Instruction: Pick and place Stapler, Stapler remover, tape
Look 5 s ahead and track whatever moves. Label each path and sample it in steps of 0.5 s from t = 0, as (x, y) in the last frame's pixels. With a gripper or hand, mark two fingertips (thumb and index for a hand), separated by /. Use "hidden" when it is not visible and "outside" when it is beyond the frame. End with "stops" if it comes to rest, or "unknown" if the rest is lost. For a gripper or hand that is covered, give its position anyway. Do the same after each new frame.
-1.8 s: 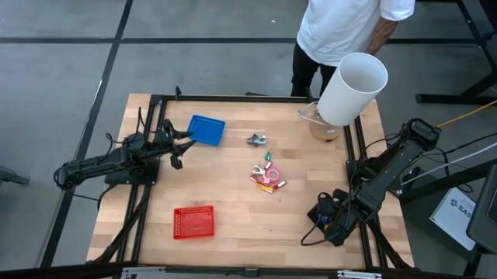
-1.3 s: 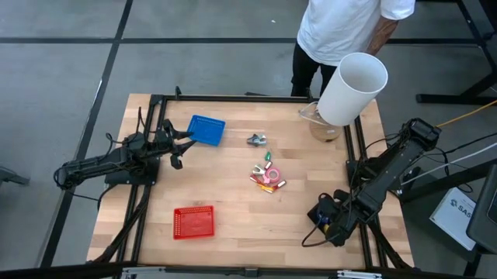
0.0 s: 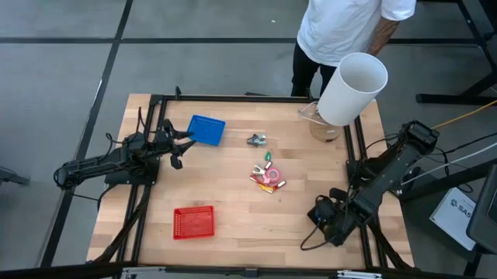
human hand: outside outside (329, 69)/(332, 74) (284, 9)/(280, 16) (328, 1)/(325, 2) outside outside outside outside outside outside
robot's right gripper: (325, 220)/(325, 218) (324, 220)/(324, 217) (327, 223)/(328, 217) (331, 229)/(333, 217) (331, 224)/(333, 211) (330, 223)/(332, 211) (331, 227)/(334, 215) (329, 229)/(335, 218) (328, 232)/(335, 221) (331, 229)/(334, 224) (332, 227)/(333, 225)

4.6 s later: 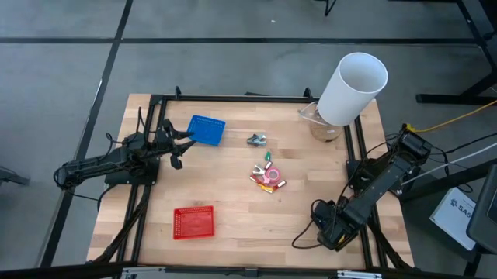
robot's right gripper: (332, 227)/(334, 224) (332, 226)/(333, 224) (328, 221)/(329, 219) (328, 224)/(329, 222) (327, 224)/(329, 218) (329, 229)/(333, 219) (305, 216)/(307, 205) (280, 191)/(278, 179) (275, 183)/(272, 173) (272, 184)/(271, 174) (272, 182)/(272, 178)

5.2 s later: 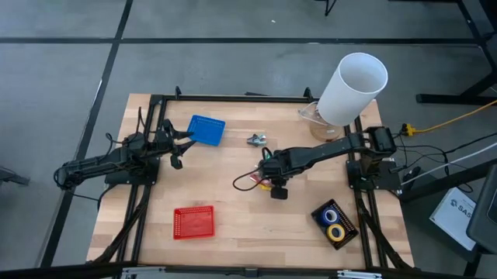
pink tape roll: (271, 176) (277, 180) (290, 196) (303, 216) hidden hidden hidden hidden hidden hidden hidden
robot's right gripper: (274, 179)/(274, 178) (280, 177)/(281, 176) (289, 200)/(289, 199) (313, 234)/(313, 232) (339, 250)/(340, 249) (345, 250)/(346, 249) (342, 240)/(343, 238) (336, 237)/(337, 236) (333, 236)/(334, 234) (333, 236)/(336, 233) (337, 241)/(343, 235)

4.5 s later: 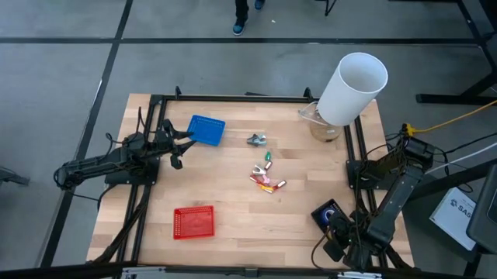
human hand: outside outside outside (461, 2)/(468, 9) outside (456, 15)/(454, 22) outside outside outside outside outside
robot's right gripper: (333, 236)/(336, 233) (337, 241)/(343, 235) (332, 240)/(337, 232) (320, 232)/(323, 224) (296, 217)/(298, 209) (276, 195)/(277, 186) (249, 172)/(249, 163) (242, 148)/(245, 139) (243, 144)/(246, 135) (244, 141)/(247, 133) (244, 138)/(248, 130)

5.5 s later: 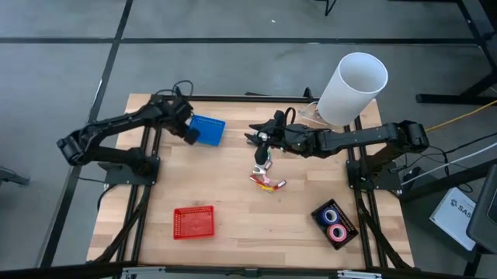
blue plastic basket: (206, 130) (212, 131) (220, 132) (229, 133) stops
robot's left gripper: (186, 133)/(186, 133) (193, 132)/(193, 132) (215, 127)/(215, 127) (211, 106)/(211, 106) (201, 108)/(201, 108) (196, 122)/(196, 122) (194, 129)/(194, 129) (196, 134)/(196, 134) (197, 144)/(197, 145) (198, 154)/(198, 155) (199, 156)/(199, 156)
robot's right gripper: (245, 134)/(249, 126) (244, 131)/(248, 123) (246, 123)/(250, 115) (248, 116)/(252, 110) (247, 117)/(251, 111) (247, 117)/(251, 111) (247, 118)/(252, 111) (248, 119)/(253, 112) (251, 130)/(255, 123) (256, 136)/(260, 129) (264, 142)/(267, 135)

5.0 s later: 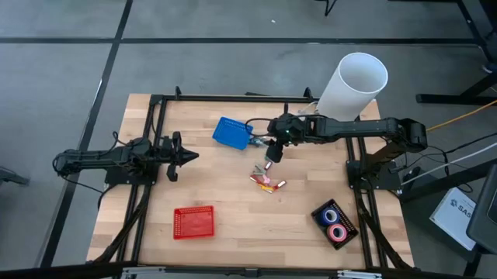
robot's right gripper: (264, 142)/(267, 135) (268, 144)/(271, 137) (269, 145)/(272, 138) (269, 147)/(271, 139) (264, 147)/(264, 138) (264, 147)/(264, 138) (264, 152)/(263, 144) (264, 153)/(264, 145) (259, 156)/(259, 148) (259, 152)/(260, 144) (254, 150)/(255, 143)

